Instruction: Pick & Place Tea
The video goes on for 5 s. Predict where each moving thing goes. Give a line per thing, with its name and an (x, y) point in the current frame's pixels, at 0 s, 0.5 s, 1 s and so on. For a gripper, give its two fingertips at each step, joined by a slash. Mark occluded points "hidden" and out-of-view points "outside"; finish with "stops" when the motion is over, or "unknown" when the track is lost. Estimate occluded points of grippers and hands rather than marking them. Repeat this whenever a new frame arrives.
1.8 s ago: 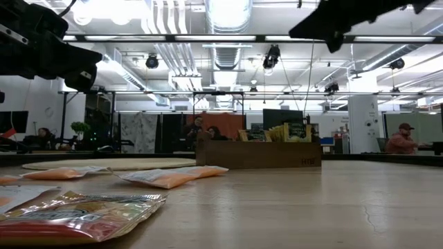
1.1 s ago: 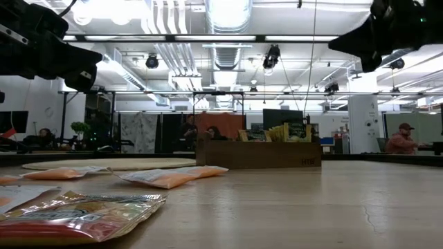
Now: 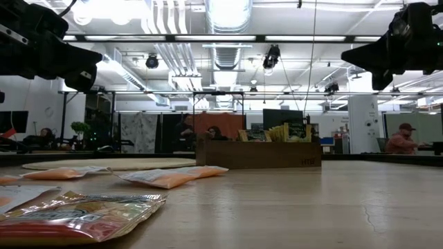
robot's right gripper: (340, 58)/(340, 58) (344, 61)/(344, 61) (346, 62)/(346, 62) (342, 65)/(342, 65) (342, 65)/(342, 65) (342, 64)/(342, 64) (345, 62)/(345, 62) (353, 59)/(353, 59) (356, 58)/(356, 58) (351, 61)/(351, 61) (351, 61)/(351, 61)

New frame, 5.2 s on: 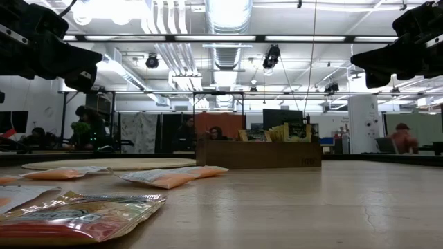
robot's left gripper: (97, 63)/(97, 63) (97, 63)/(97, 63) (99, 42)/(99, 42) outside outside outside outside outside (197, 34)/outside (181, 33)/(146, 0) (152, 28)/outside

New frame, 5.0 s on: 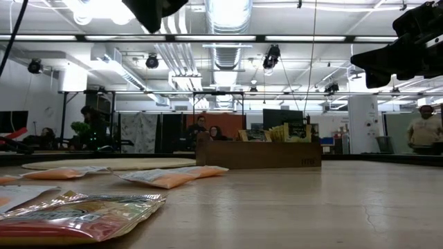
red and yellow tea packet: (78, 217) (78, 217) (78, 217) (78, 217) (78, 217) (78, 217) (81, 215) (90, 210) (85, 211) (73, 208) (75, 196)
robot's left gripper: (152, 28)/outside (151, 62)/(72, 7) (133, 121)/(65, 97) (122, 166)/(60, 166) (139, 163)/(80, 158) (138, 190)/(76, 197) (143, 186)/(101, 199) (140, 191)/(101, 200) (130, 196)/(118, 199) (123, 196)/(122, 196) (122, 148)/(121, 148)

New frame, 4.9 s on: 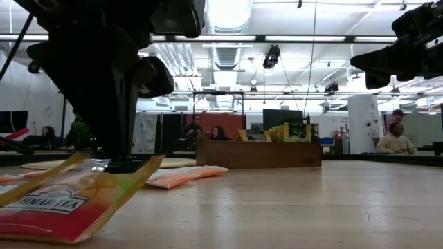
red and yellow tea packet: (71, 198) (91, 187) (120, 185) (138, 184) (138, 184) (138, 184) (138, 185) (140, 184) (141, 181) (151, 168) (203, 124)
orange and white tea packet: (158, 178) (158, 178) (157, 178) (156, 177) (156, 177) (156, 177) (156, 178) (153, 179) (149, 179) (154, 178) (160, 177)
robot's left gripper: (119, 151)/(119, 151) (139, 140)/(139, 140) (158, 144)/(158, 144) (169, 145)/(169, 145) (176, 135)/(165, 133) (168, 153)/(142, 156) (171, 164)/(148, 171) (169, 171)/(148, 180) (161, 174)/(154, 177) (160, 152)/(160, 152) (226, 74)/(226, 74)

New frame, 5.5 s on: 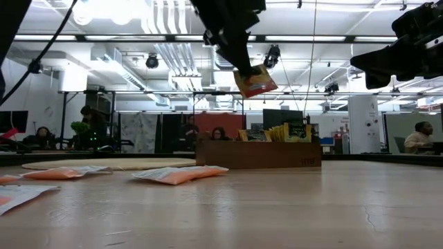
red and yellow tea packet: (255, 81) (258, 95) (260, 109) (260, 124) (260, 126) (259, 131) (261, 134) (262, 136) stops
robot's left gripper: (248, 71)/(248, 71) (252, 91)/(252, 91) (249, 105)/(249, 105) (254, 110)/(254, 110) (252, 115)/(252, 115) (250, 116)/(253, 118) (246, 112)/(250, 115) (245, 103)/(245, 103) (212, 110)/(212, 110) (187, 126)/(192, 122) (175, 144)/(183, 140)

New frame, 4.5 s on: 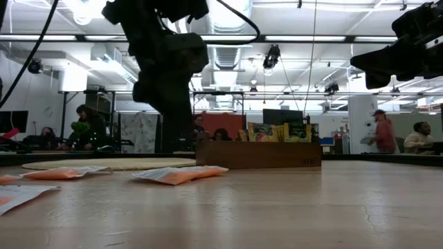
orange and white tea packet: (167, 176) (167, 176) (167, 176) (166, 176) (161, 177) stops
robot's left gripper: (187, 126)/(192, 122) (175, 144)/(183, 140) (179, 152)/(188, 151) (179, 159)/(190, 159) (176, 171)/(187, 171) (181, 174)/(181, 174) (177, 167)/(177, 167) (182, 155)/(185, 154) (170, 157)/(182, 154) (169, 161)/(183, 159) (165, 171)/(179, 169)

